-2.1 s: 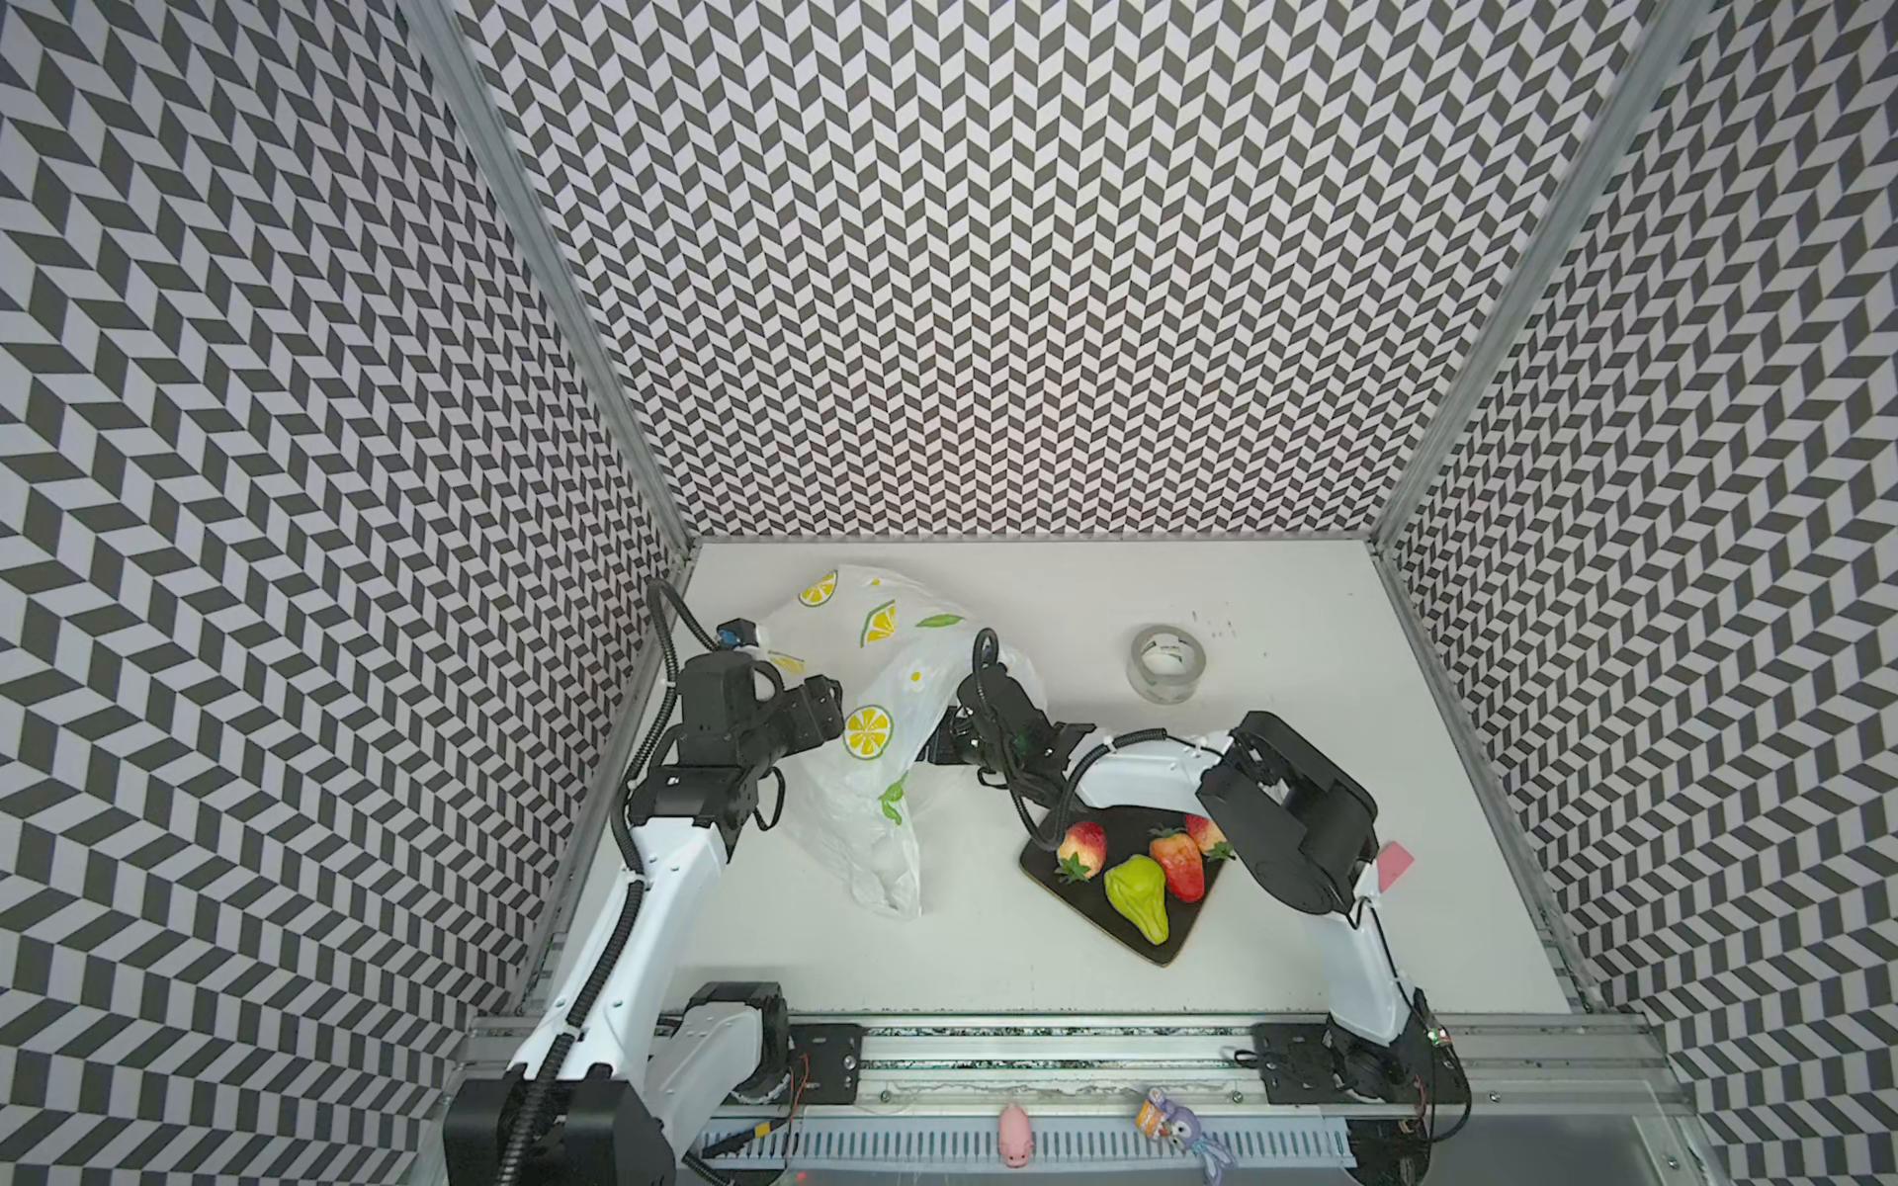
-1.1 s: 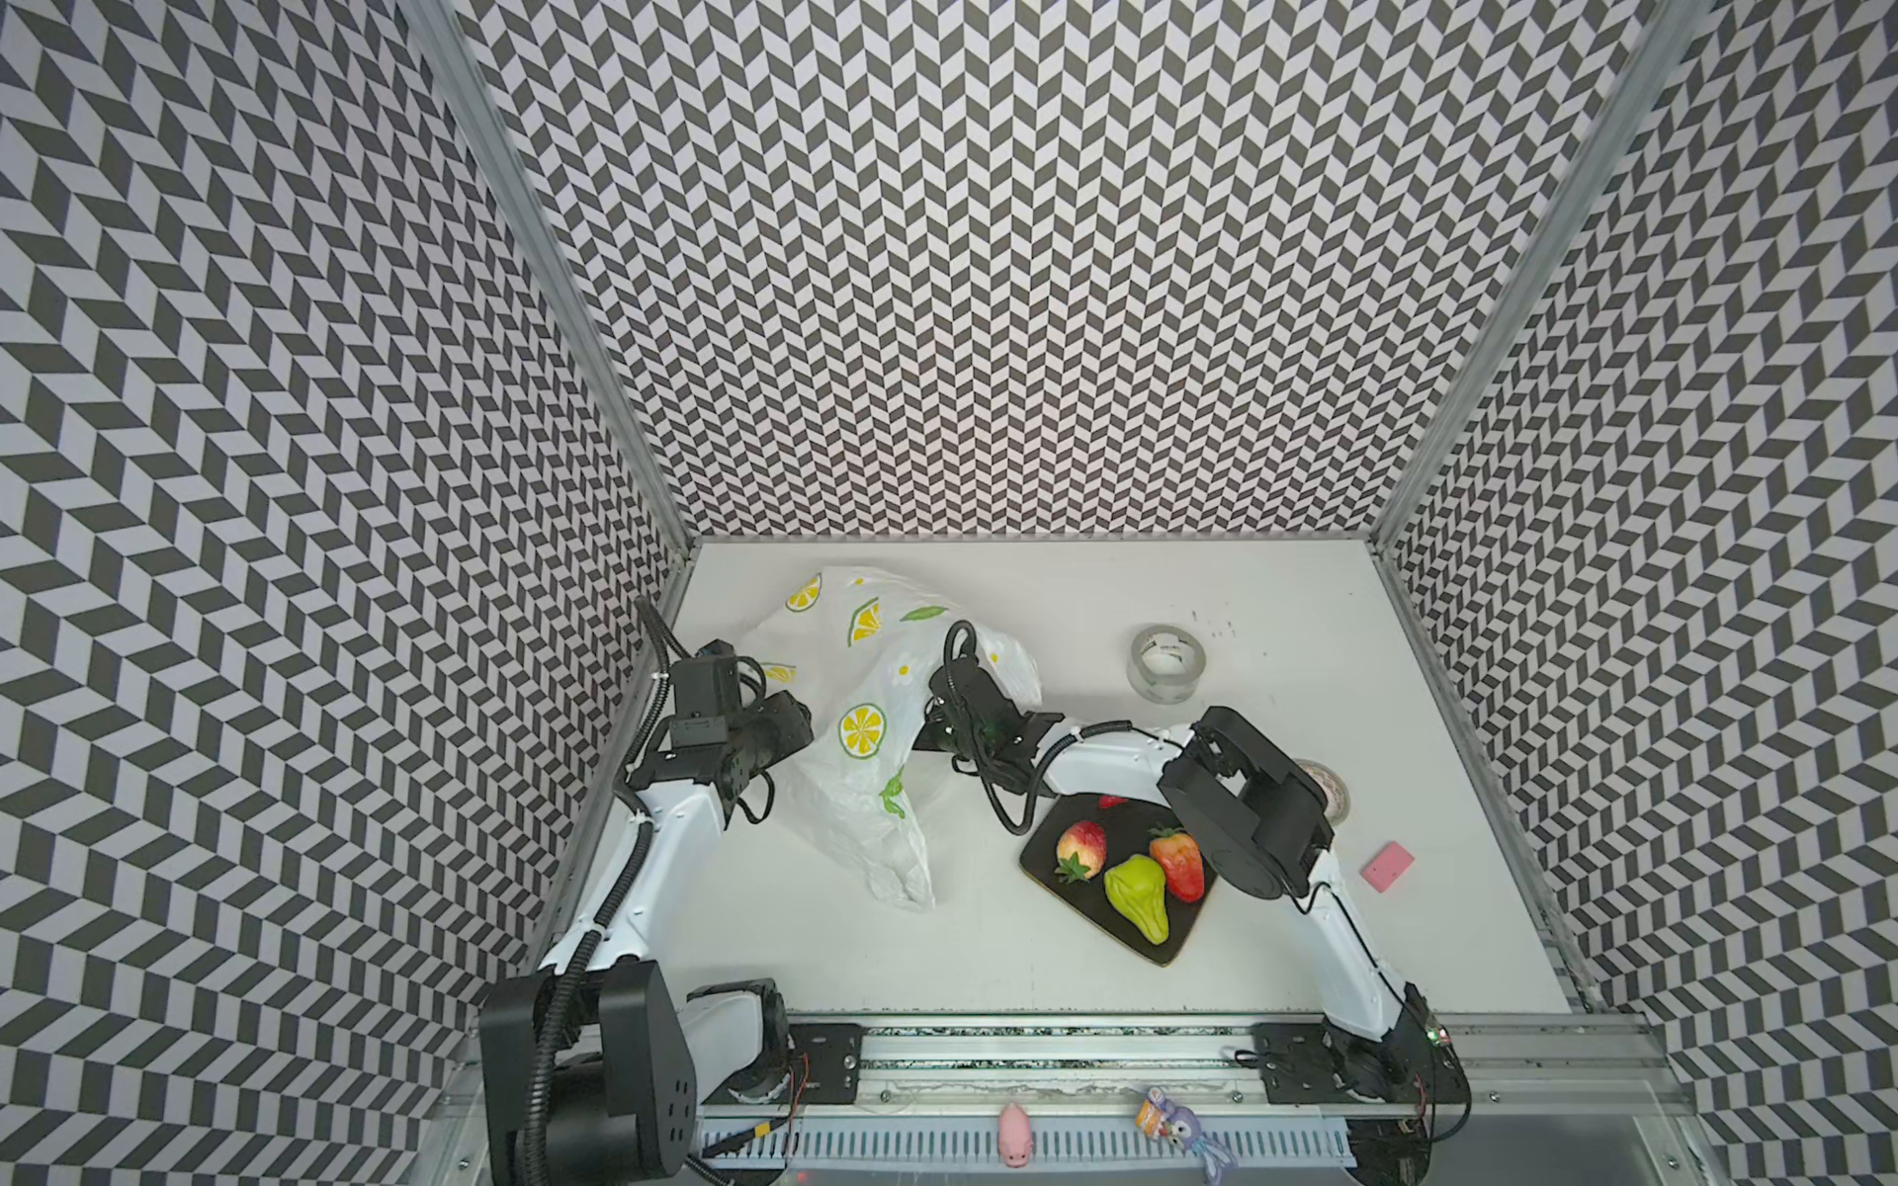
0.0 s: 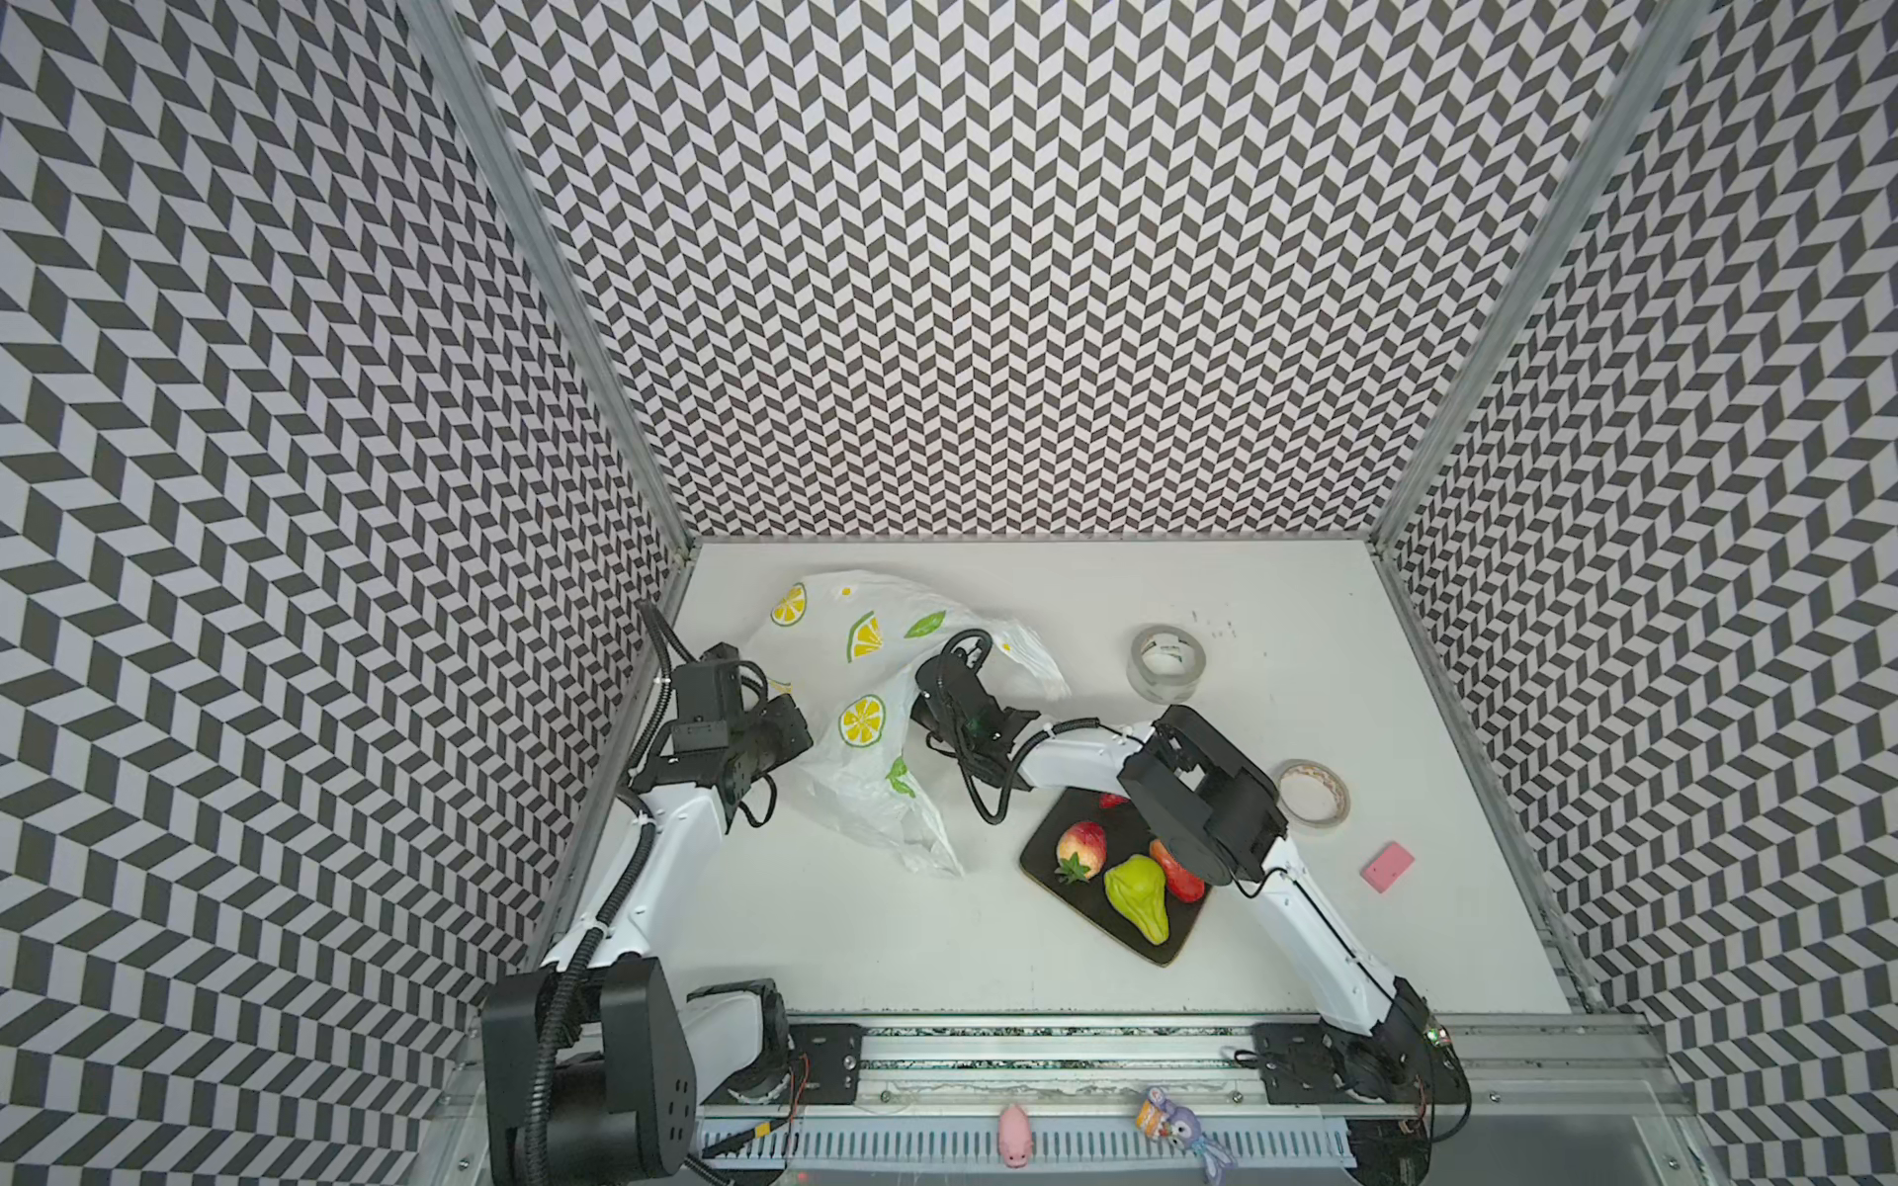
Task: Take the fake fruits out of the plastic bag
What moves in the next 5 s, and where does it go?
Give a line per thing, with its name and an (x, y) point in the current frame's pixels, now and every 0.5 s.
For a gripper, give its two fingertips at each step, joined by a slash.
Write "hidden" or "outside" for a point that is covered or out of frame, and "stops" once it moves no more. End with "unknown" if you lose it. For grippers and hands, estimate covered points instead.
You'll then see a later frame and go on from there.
small orange-pink peach: hidden hidden hidden (933, 783) (998, 829) (1083, 855) (1122, 815) hidden hidden hidden hidden
right gripper: (887, 715)/(905, 688) (895, 715)/(909, 692) (918, 742)/(929, 717) (937, 797)/(934, 762) (1003, 844)/(993, 807) (1089, 870)/(1080, 832) (1125, 836)/(1124, 797) (1121, 839)/(1121, 800) (1111, 845)/(1105, 800) (1094, 845)/(1082, 811) (1022, 842)/(1031, 810)

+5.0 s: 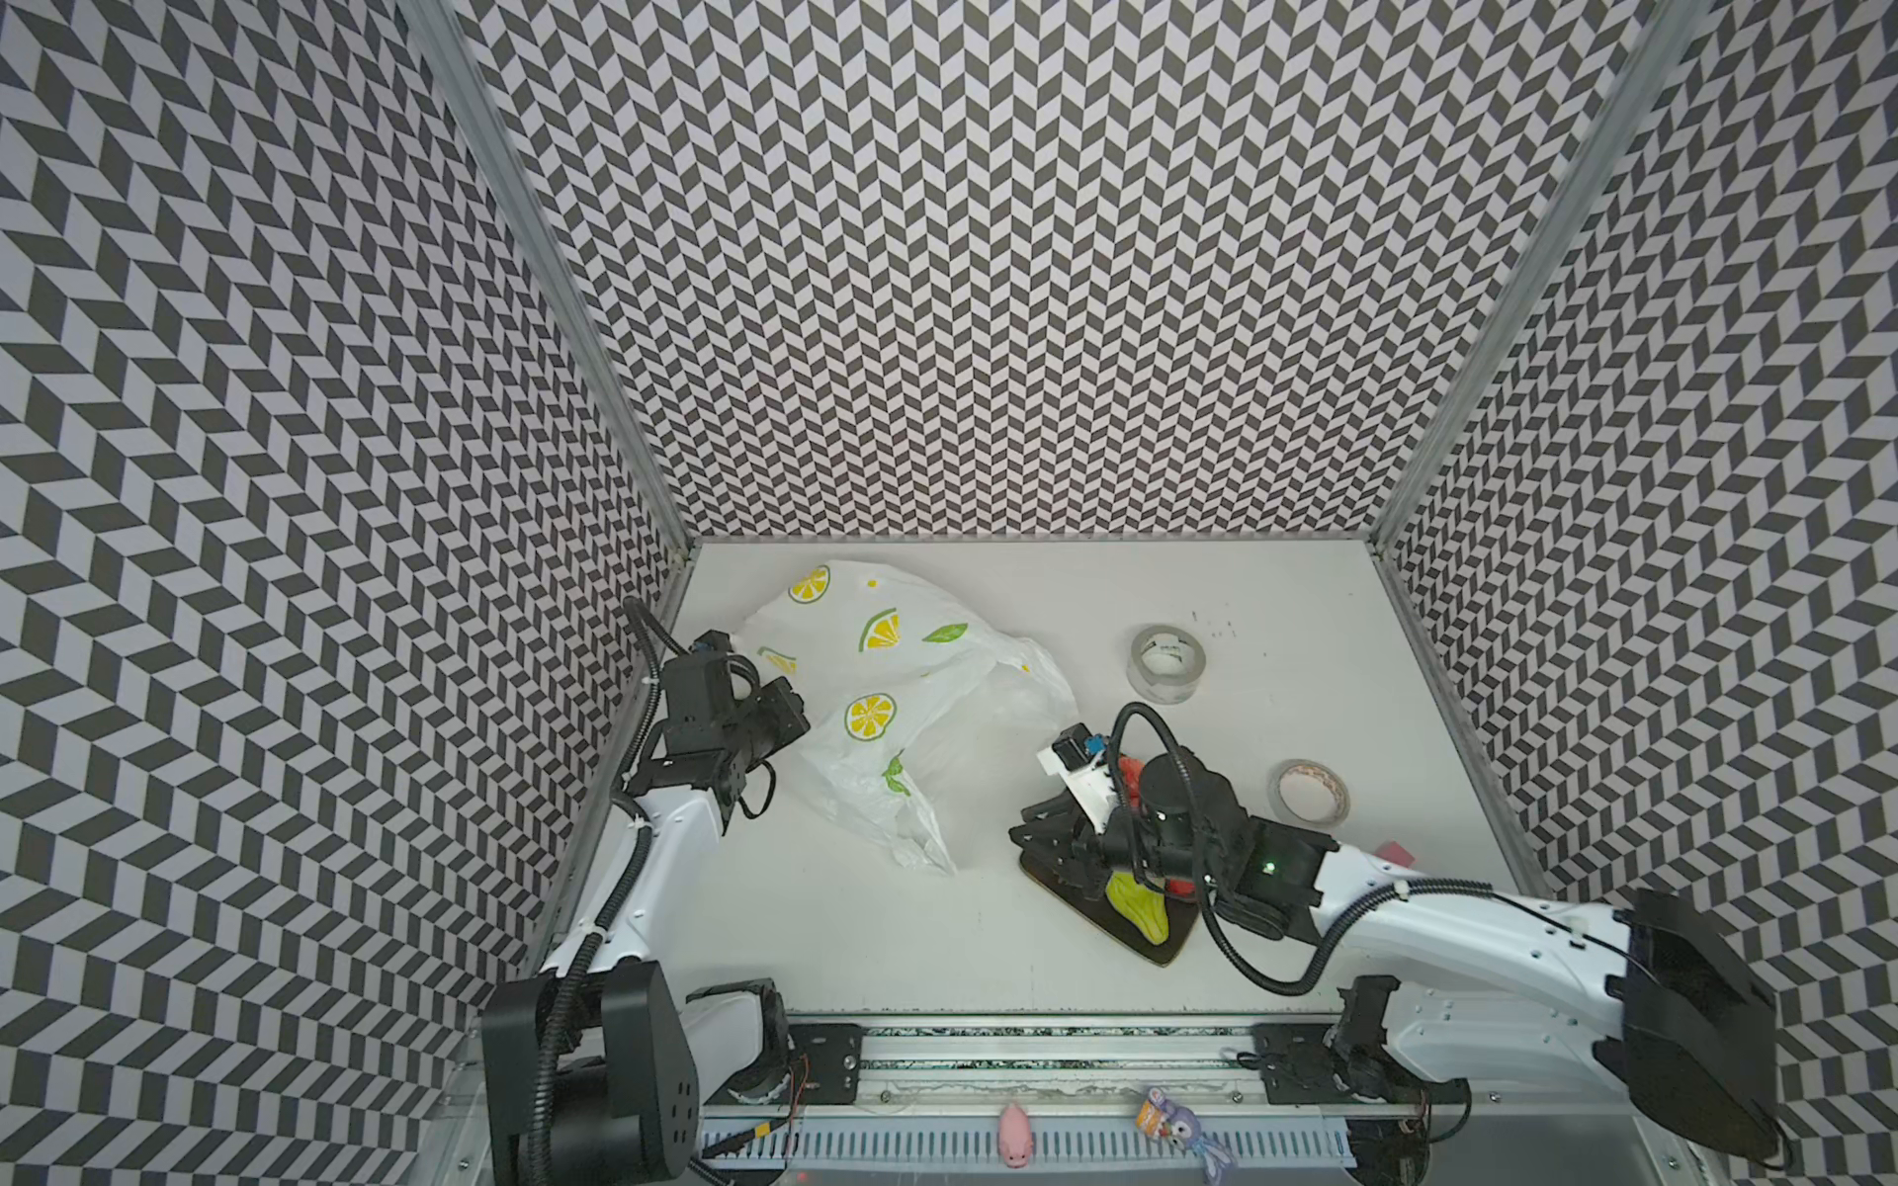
white plastic bag with lemon print: (890, 700) (890, 700) (892, 700) (894, 700) (895, 700) (896, 700) (896, 700) (902, 702) (914, 705) (925, 709) (932, 712)
left gripper: (792, 694)/(804, 720) (793, 691)/(804, 718) (801, 691)/(808, 720) (841, 687)/(844, 728) (904, 680)/(902, 742) (973, 686)/(966, 738) (1044, 694)/(1032, 729) (1020, 698)/(1010, 729) (976, 705)/(967, 728) (931, 712)/(925, 726) (933, 722)/(927, 735)
right gripper: (1014, 842)/(1026, 809) (975, 834)/(987, 806) (986, 855)/(968, 806) (1013, 860)/(984, 804) (1051, 855)/(1024, 799) (1063, 853)/(1039, 798) (1068, 851)/(1047, 798) (1049, 846)/(1035, 798) (1014, 843)/(1010, 799) (979, 839)/(985, 801) (957, 816)/(956, 779)

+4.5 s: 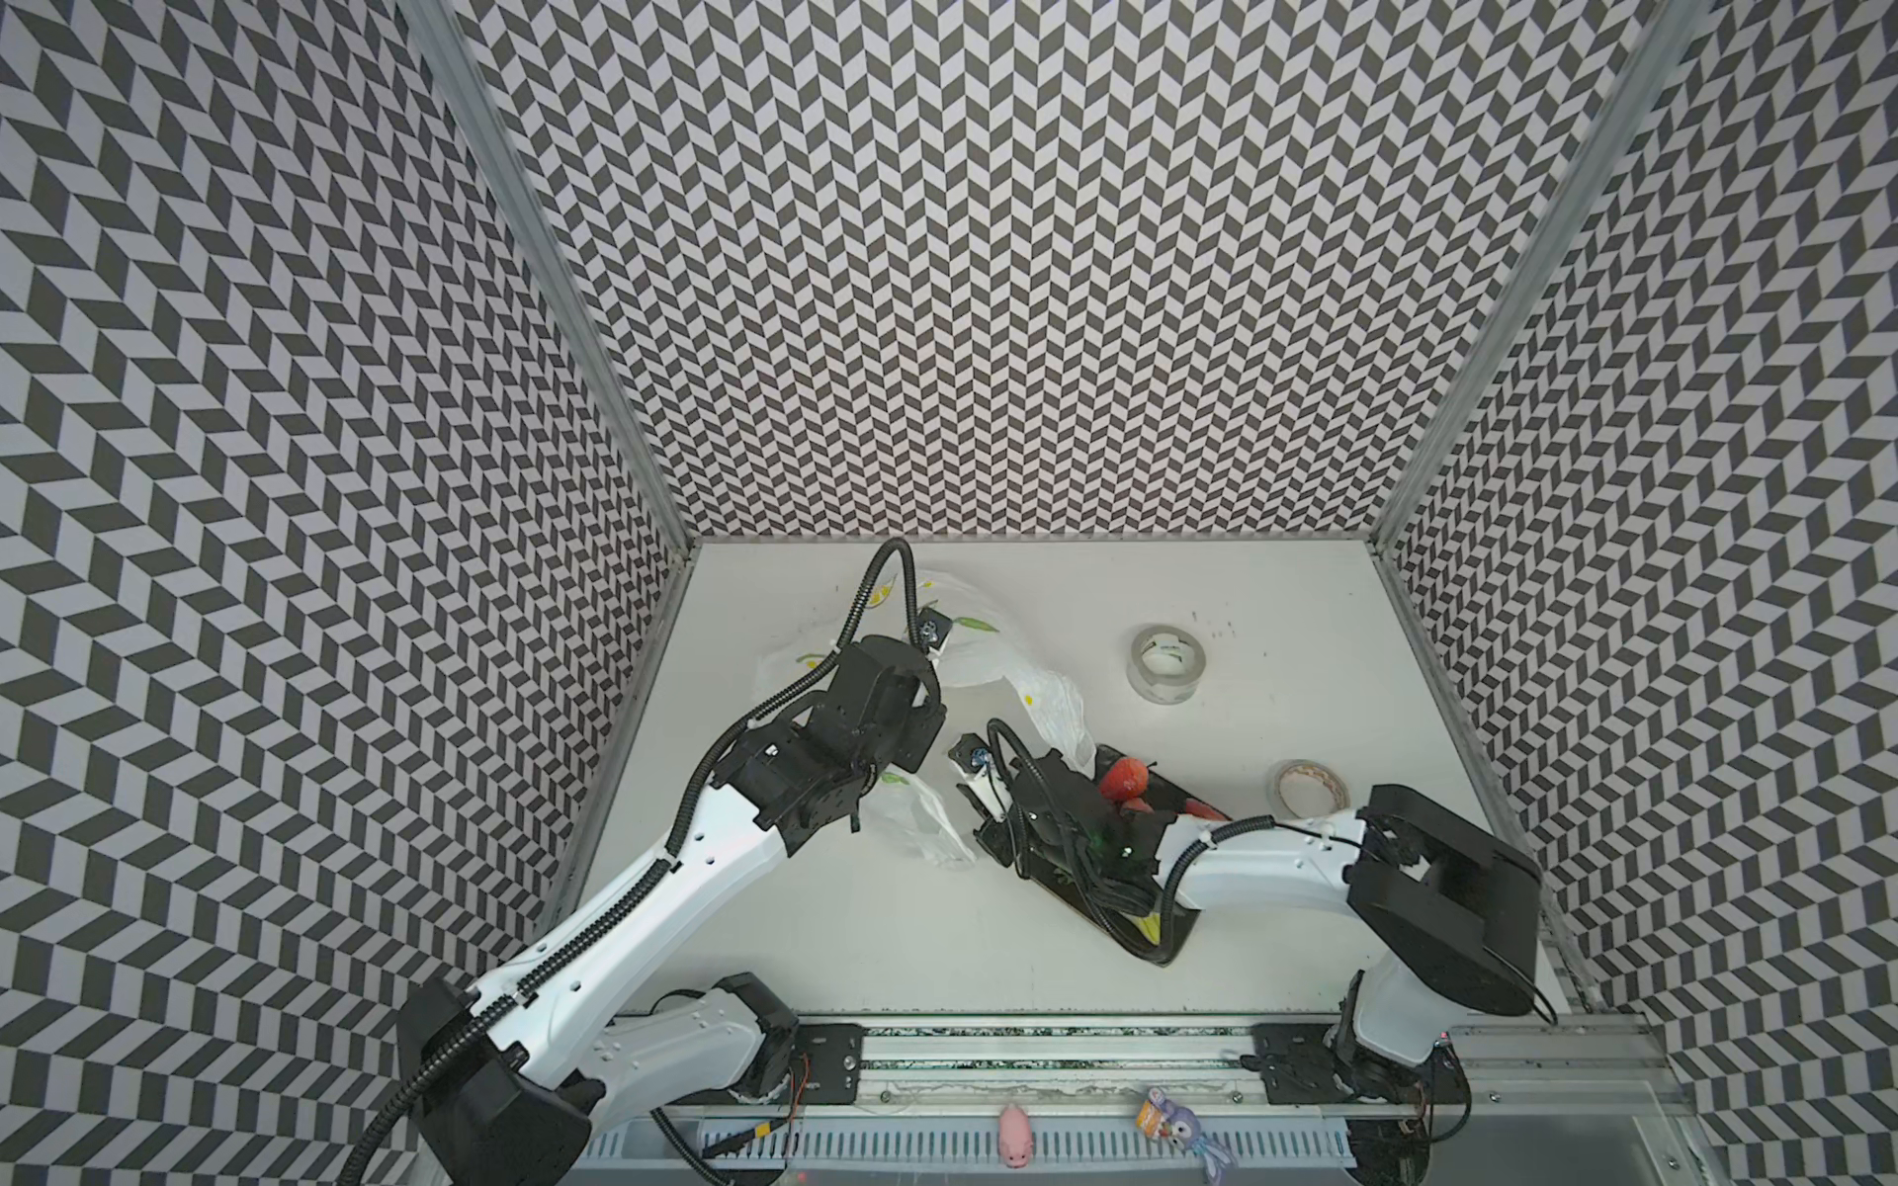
white plastic bag with lemon print: (925, 709) (932, 712) (941, 717) (951, 720) stops
yellow fruit with leafy stem: hidden hidden (944, 707) (946, 715) hidden hidden hidden (969, 740) (991, 768) (1006, 790) (1052, 841)
left gripper: (931, 712)/(925, 726) (933, 722)/(927, 735) (935, 735)/(929, 747) (937, 749)/(931, 761) (940, 756)/(934, 768) (944, 755)/(938, 767) (942, 751)/(936, 763) (928, 742)/(922, 754) (925, 735)/(919, 747) stops
right gripper: (979, 839)/(985, 801) (957, 816)/(956, 779) (939, 790)/(939, 752) (937, 760)/(951, 721) (946, 739)/(965, 706) (940, 733)/(960, 704) (935, 741)/(947, 711) (965, 772)/(954, 739) (993, 809)/(973, 774) (1012, 834)/(989, 806) (1059, 883)/(1040, 862)

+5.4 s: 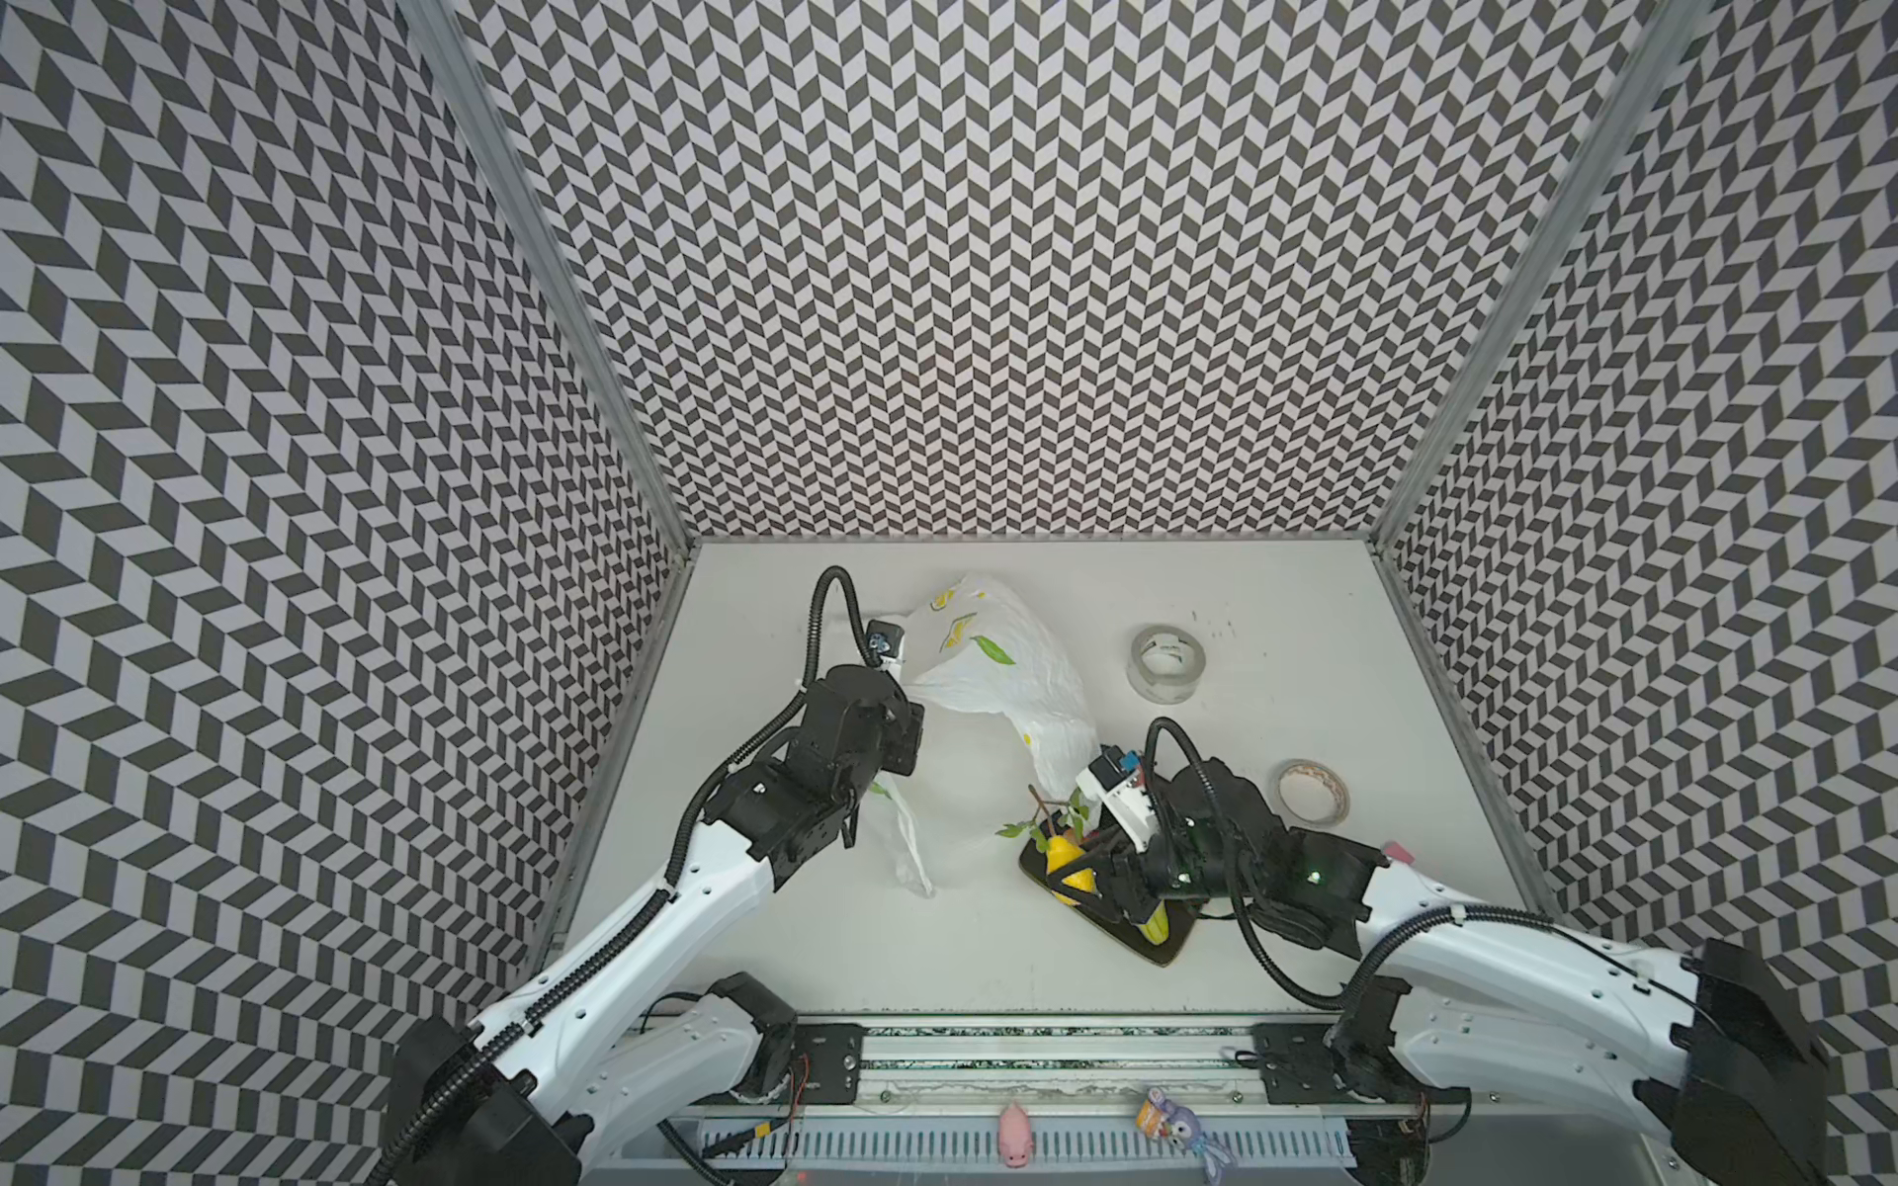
white plastic bag with lemon print: (964, 718) (944, 705) (929, 697) (934, 700) (934, 700) (934, 700) (934, 702) (937, 703) (947, 708) (959, 727) (961, 729)
yellow fruit with leafy stem: (1068, 854) (1116, 824) (1129, 813) (1118, 818) (1121, 824) hidden hidden (1121, 827) stops
left gripper: (916, 720)/(910, 732) (889, 700)/(883, 712) (887, 694)/(881, 706) (896, 697)/(890, 709) (896, 697)/(890, 709) (896, 699)/(890, 711) (896, 702)/(890, 714) (896, 705)/(890, 717) (898, 713)/(892, 738) (821, 666)/(844, 713) (796, 656)/(829, 702)
right gripper: (1077, 898)/(1053, 875) (1122, 864)/(1103, 840) (1135, 848)/(1120, 824) (1118, 848)/(1106, 818) (1112, 860)/(1100, 809) (1015, 836)/(1037, 802) (956, 833)/(952, 790) (936, 787)/(927, 745) (929, 744)/(918, 707) (985, 761)/(989, 726) (993, 765)/(999, 729)

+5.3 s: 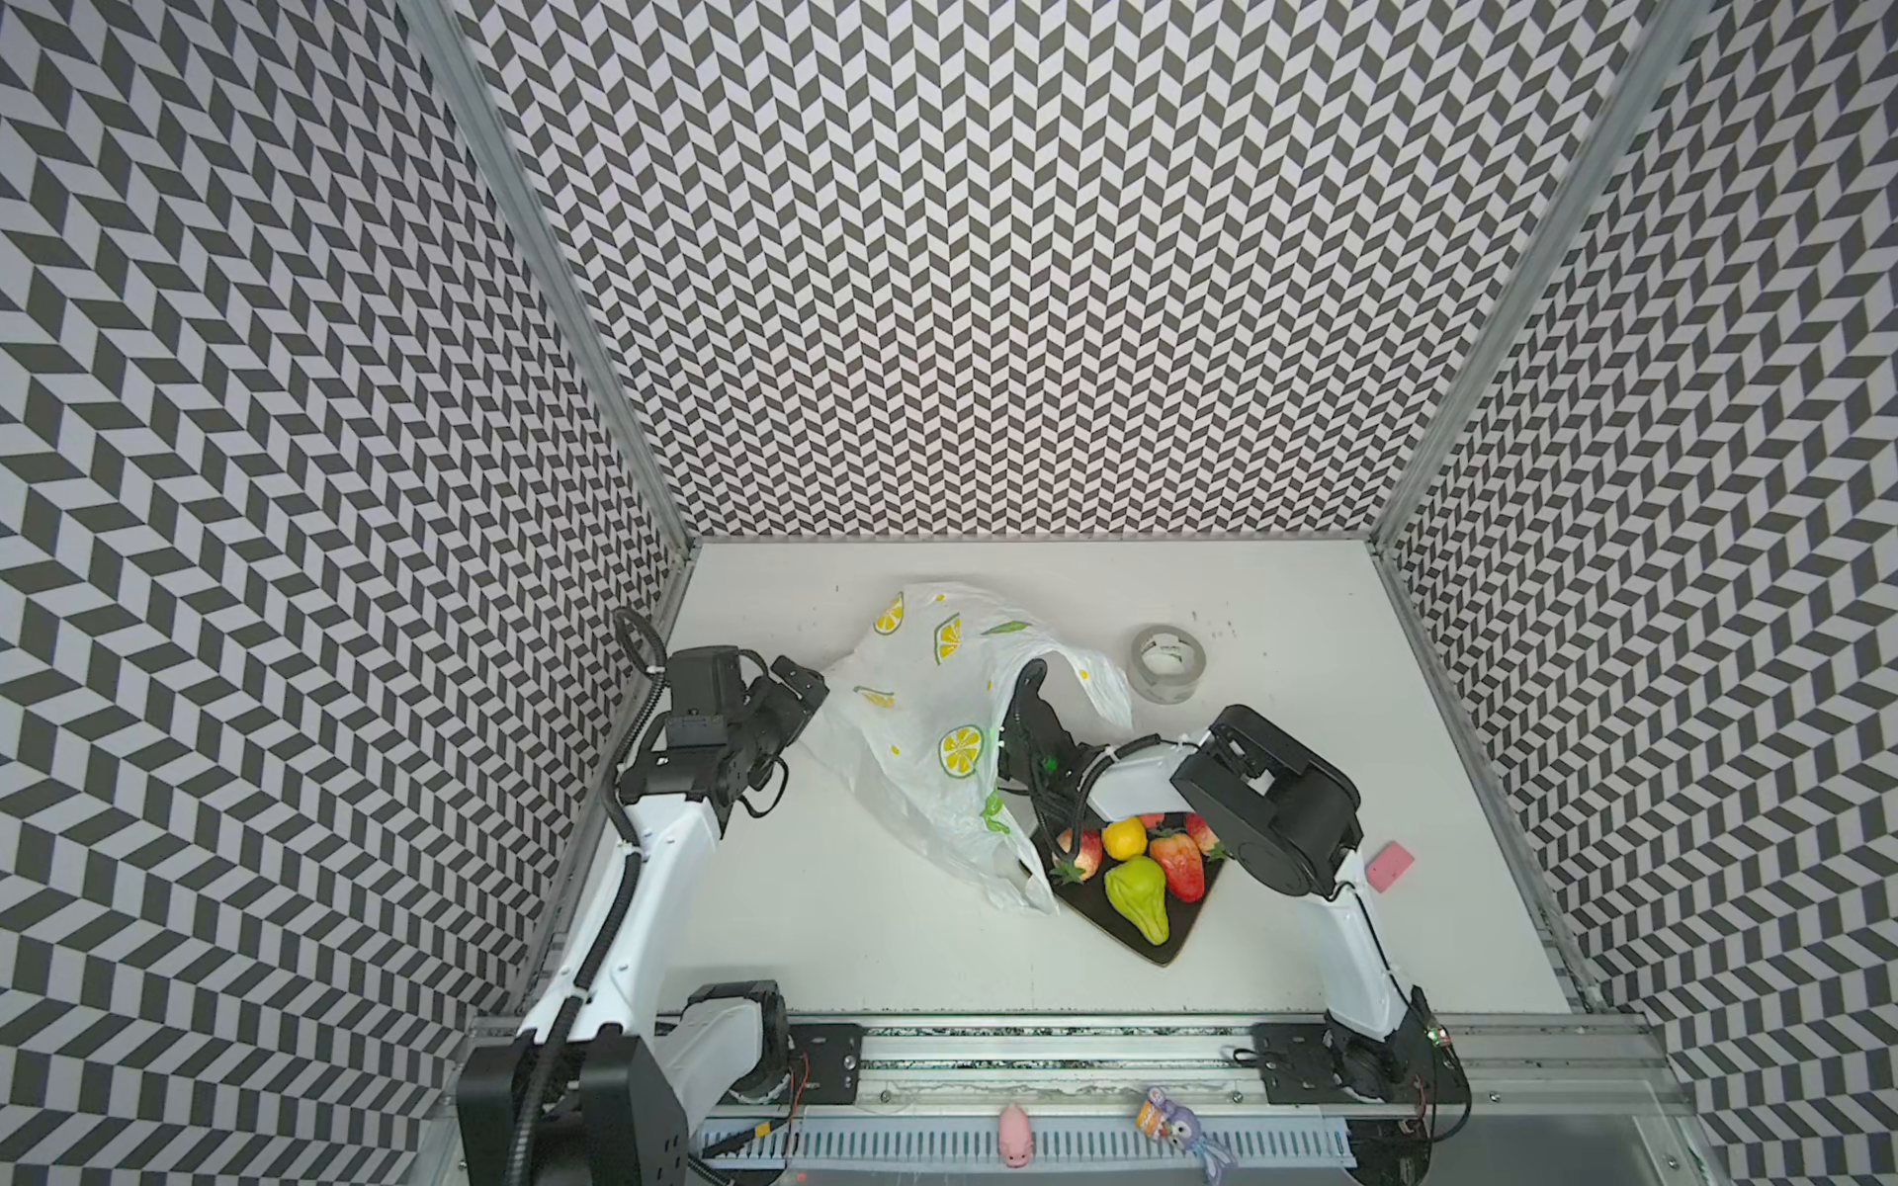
white plastic bag with lemon print: (961, 729) (964, 729) (928, 707) (923, 696) (931, 691) (932, 700) (944, 697) (943, 694) (941, 707) (934, 721) (929, 726)
left gripper: (786, 655)/(824, 697) (839, 670)/(848, 682) (819, 623)/(826, 635) (824, 595)/(829, 607) (853, 585)/(856, 597) (845, 599)/(848, 611) (882, 601)/(883, 613) (901, 624)/(901, 636) (908, 647)/(908, 657) (890, 668)/(890, 677) (872, 678)/(872, 688)
right gripper: (993, 765)/(999, 729) (993, 765)/(999, 729) (1009, 749)/(1013, 729) (1027, 733)/(1031, 718) (1047, 735)/(1049, 720) (1042, 735)/(1044, 720) (1051, 733)/(1051, 718) (1004, 702)/(1006, 687) (971, 693)/(974, 678) (953, 700)/(956, 680) (951, 725)/(948, 691)

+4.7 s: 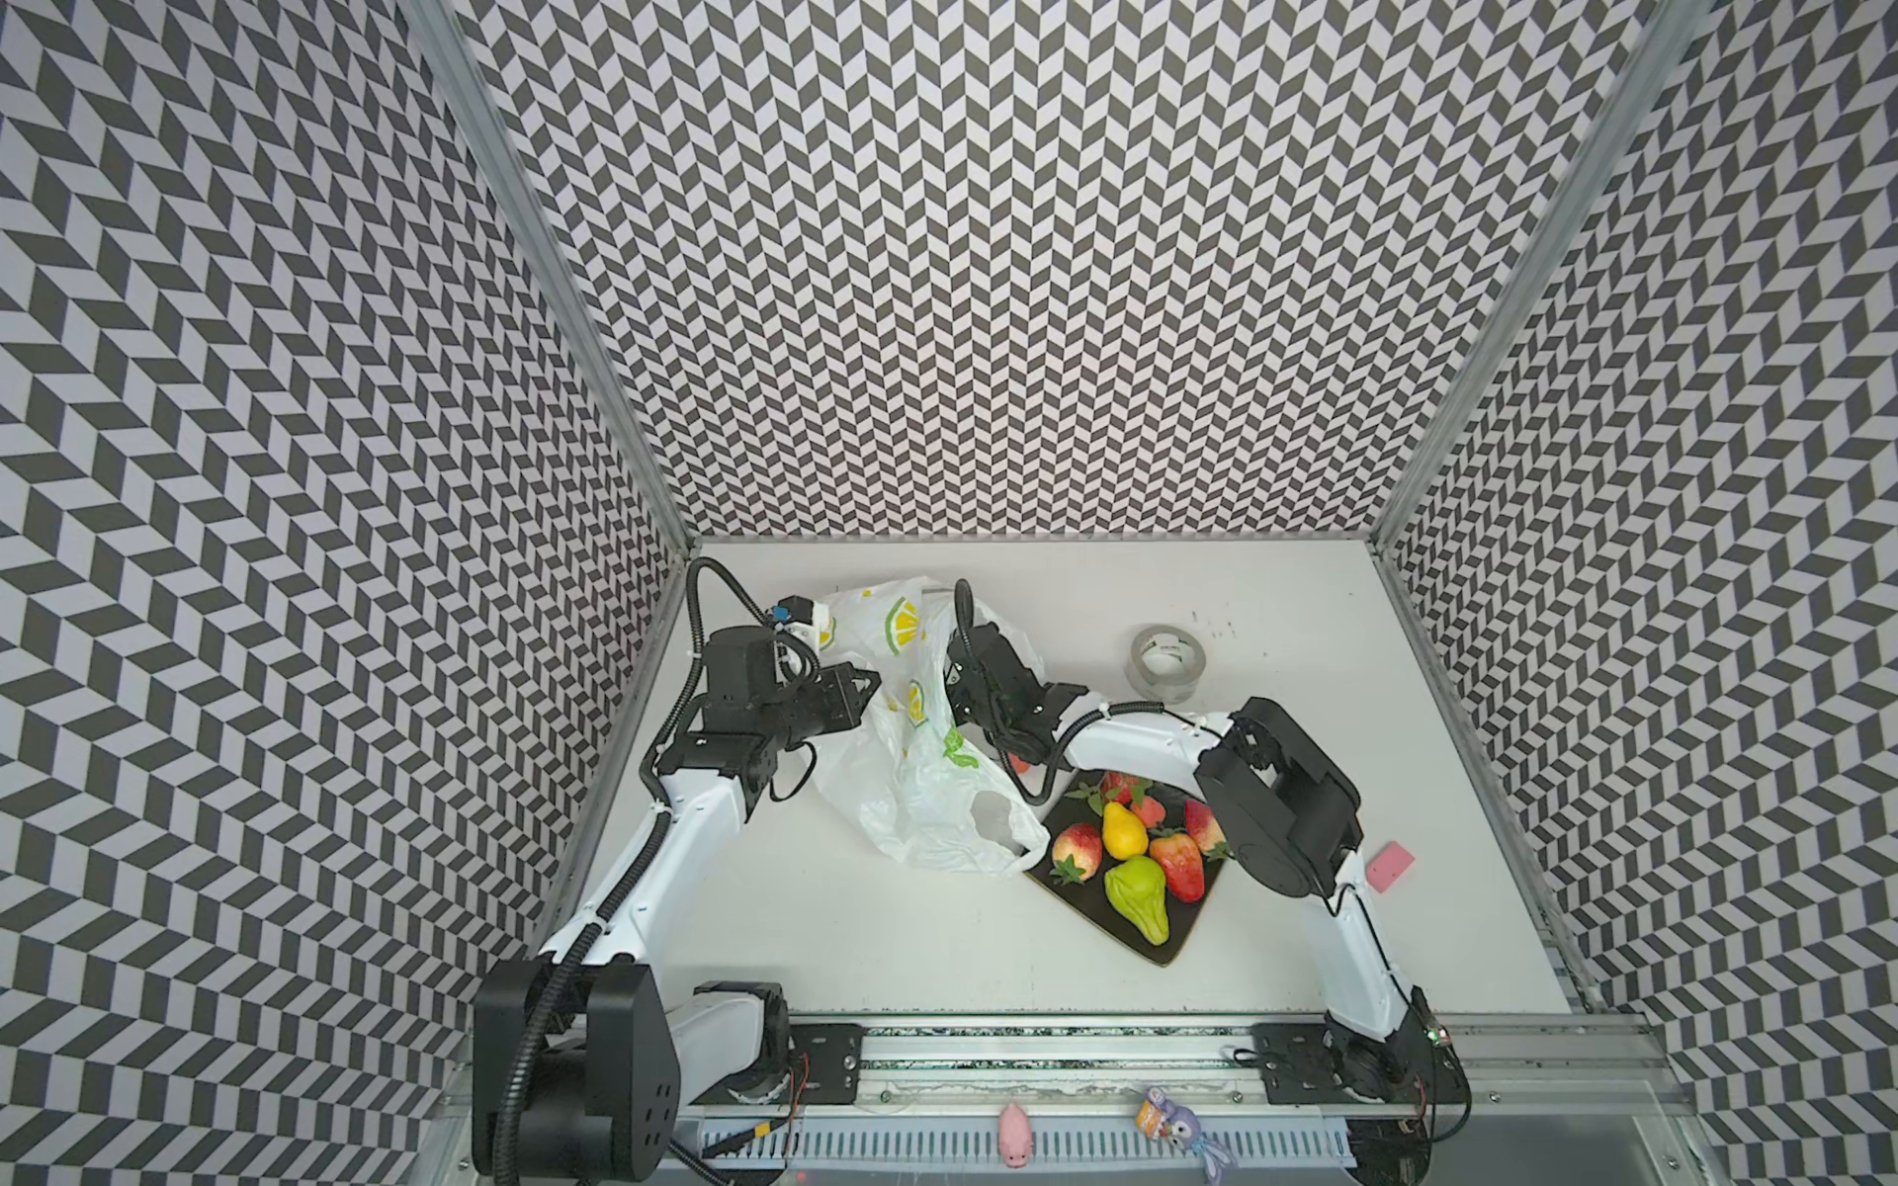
white plastic bag with lemon print: (931, 726) (928, 726) (902, 729) (905, 731) (910, 732) (913, 719) (897, 661) (907, 637) stops
small red cherry with stem: (1020, 762) hidden (1008, 830) hidden hidden hidden (994, 839) (1077, 821) hidden hidden (1154, 842)
left gripper: (878, 676)/(878, 685) (869, 679)/(869, 691) (833, 679)/(838, 695) (818, 677)/(825, 695) (816, 676)/(824, 694) (813, 659)/(822, 677) (797, 624)/(803, 636) (790, 640)/(800, 658) (769, 593)/(795, 636) (757, 618)/(785, 665) (741, 700)/(780, 750)
right gripper: (949, 706)/(952, 682) (952, 738)/(946, 697) (972, 790)/(948, 752) (998, 846)/(971, 807) (1014, 868)/(987, 827) (987, 863)/(968, 841) (1000, 856)/(983, 837) (1096, 843)/(1081, 818) (1147, 859)/(1130, 827) (1163, 852)/(1149, 800) (1243, 744)/(1269, 682)

